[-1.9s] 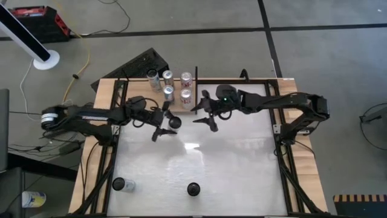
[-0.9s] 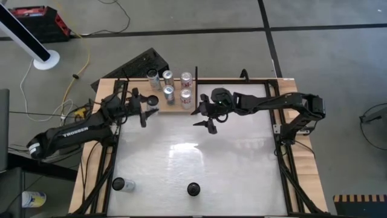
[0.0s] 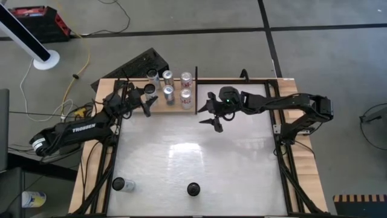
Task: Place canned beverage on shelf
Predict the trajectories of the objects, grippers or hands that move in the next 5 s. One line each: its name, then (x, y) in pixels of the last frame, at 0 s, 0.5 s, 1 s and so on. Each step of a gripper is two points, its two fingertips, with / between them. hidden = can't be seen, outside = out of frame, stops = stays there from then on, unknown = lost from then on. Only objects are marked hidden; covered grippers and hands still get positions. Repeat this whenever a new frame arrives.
silver can with black lid: (151, 95) (151, 95) (151, 95) (156, 111) (159, 122) (161, 125) stops
robot's left gripper: (153, 88)/(158, 95) (153, 88)/(158, 95) (153, 88)/(157, 95) (161, 102)/(163, 110) (166, 120)/(165, 130) (167, 123)/(166, 133) (167, 123)/(166, 133) (167, 125)/(166, 135) (167, 125)/(166, 134) (167, 124)/(166, 134) (168, 122)/(167, 132)
robot's right gripper: (199, 122)/(198, 112) (200, 111)/(199, 101) (200, 106)/(201, 97) (193, 113)/(192, 102) (185, 123)/(183, 111) (170, 132)/(168, 120) (176, 128)/(174, 116) (178, 123)/(177, 111) (173, 122)/(172, 109) (173, 127)/(172, 114) (171, 126)/(172, 110)

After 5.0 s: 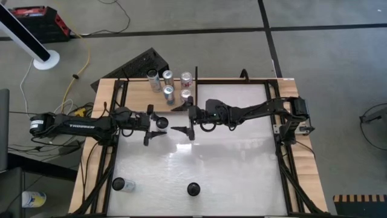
silver can with black lid: (162, 124) (163, 122) (163, 118) (163, 118) (163, 118) (161, 114) (158, 108) (155, 103) (151, 100) (148, 97) (148, 97)
robot's left gripper: (168, 122)/(167, 132) (169, 119)/(168, 129) (168, 114)/(169, 124) (168, 114)/(169, 123) (165, 109)/(167, 125) (166, 111)/(167, 124) (164, 108)/(166, 117) (148, 89)/(153, 96) (146, 88)/(152, 93) stops
robot's right gripper: (171, 126)/(172, 110) (162, 128)/(163, 112) (162, 124)/(163, 109) (162, 121)/(163, 111) (163, 121)/(164, 110) (163, 122)/(164, 112) (164, 121)/(166, 106) (170, 113)/(172, 99) stops

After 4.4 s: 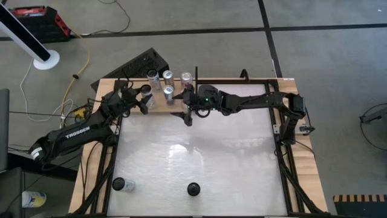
silver can with black lid: (148, 97) (148, 97) (148, 97) (148, 97) (148, 97) (148, 96) (147, 96) (144, 92) (141, 90) (139, 89) (138, 88)
robot's left gripper: (146, 88)/(151, 94) (145, 87)/(152, 95) (143, 84)/(153, 93) (143, 82)/(152, 93) (156, 93)/(162, 103) (160, 101)/(161, 101) (158, 99)/(158, 99) (152, 95)/(152, 95) (147, 94)/(147, 94) (146, 98)/(146, 98) (141, 94)/(141, 94)
robot's right gripper: (171, 113)/(173, 98) (171, 114)/(173, 100) (171, 115)/(173, 100) (172, 115)/(174, 101) (173, 115)/(176, 101) (181, 118)/(183, 103) (182, 120)/(183, 106) stops

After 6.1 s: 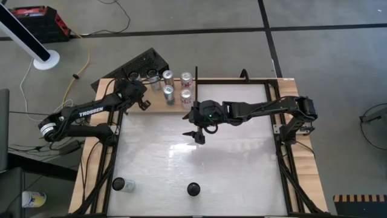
silver can with black lid: (193, 189) (193, 189) (193, 189) (193, 189) (193, 189) (194, 187) (194, 185) (192, 180) (183, 162) (174, 144) (169, 132)
robot's left gripper: (140, 90)/(140, 90) (151, 95)/(151, 95) (154, 135)/(154, 135) (148, 156)/(147, 156) (153, 148)/(148, 156) (156, 139)/(152, 151) (156, 137)/(153, 149) (156, 135)/(153, 148) (154, 133)/(151, 146) (155, 122)/(155, 134) (162, 123)/(160, 136)
robot's right gripper: (183, 134)/(183, 119) (184, 145)/(183, 130) (183, 153)/(182, 137) (184, 175)/(183, 157) (194, 191)/(196, 171) (193, 196)/(197, 177) (190, 195)/(194, 177) (190, 188)/(193, 175) (178, 152)/(177, 140) (172, 133)/(167, 124) (172, 133)/(166, 123)

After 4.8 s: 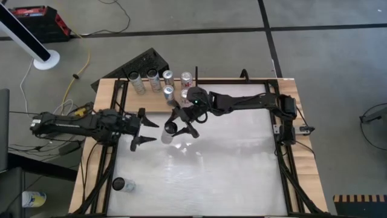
silver can with black lid: (169, 133) (169, 132) (169, 132) (169, 131) (167, 124) (165, 117) (165, 115) (165, 117) (167, 119) stops
robot's left gripper: (159, 127)/(157, 139) (169, 123)/(167, 135) (174, 129)/(170, 140) (174, 128)/(171, 137) (172, 123)/(170, 133) (168, 110)/(168, 119) (168, 112)/(168, 122) (169, 113)/(168, 123) (169, 113)/(168, 123) (169, 110)/(168, 124) (165, 108)/(164, 123)
robot's right gripper: (172, 135)/(166, 125) (171, 133)/(166, 123) (171, 134)/(166, 123) (173, 131)/(168, 117) (192, 129)/(190, 116) (180, 127)/(182, 113) (172, 128)/(174, 114) (163, 129)/(164, 115) (164, 127)/(165, 116) (167, 130)/(168, 120) (167, 129)/(168, 119)

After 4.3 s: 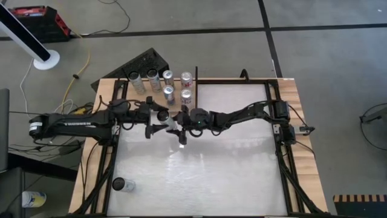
silver can with black lid: (167, 121) (167, 120) (167, 119) (168, 118) (168, 118) (168, 118) (167, 117) (159, 110) (151, 104) (144, 100) (140, 99)
robot's left gripper: (169, 109)/(169, 125) (165, 108)/(165, 123) (167, 107)/(166, 122) (167, 107)/(167, 119) (167, 108)/(168, 119) (168, 107)/(168, 120) (168, 108)/(168, 119) (164, 107)/(165, 117) (152, 96)/(154, 106) (143, 86)/(146, 95) (140, 87)/(144, 95)
robot's right gripper: (166, 130)/(168, 120) (167, 130)/(168, 120) (167, 129)/(168, 119) (167, 127)/(169, 117) (168, 127)/(169, 117) (167, 127)/(169, 117) (168, 127)/(169, 117) (169, 129)/(171, 115) (178, 129)/(179, 116) (177, 130)/(179, 117) (177, 132)/(178, 119)

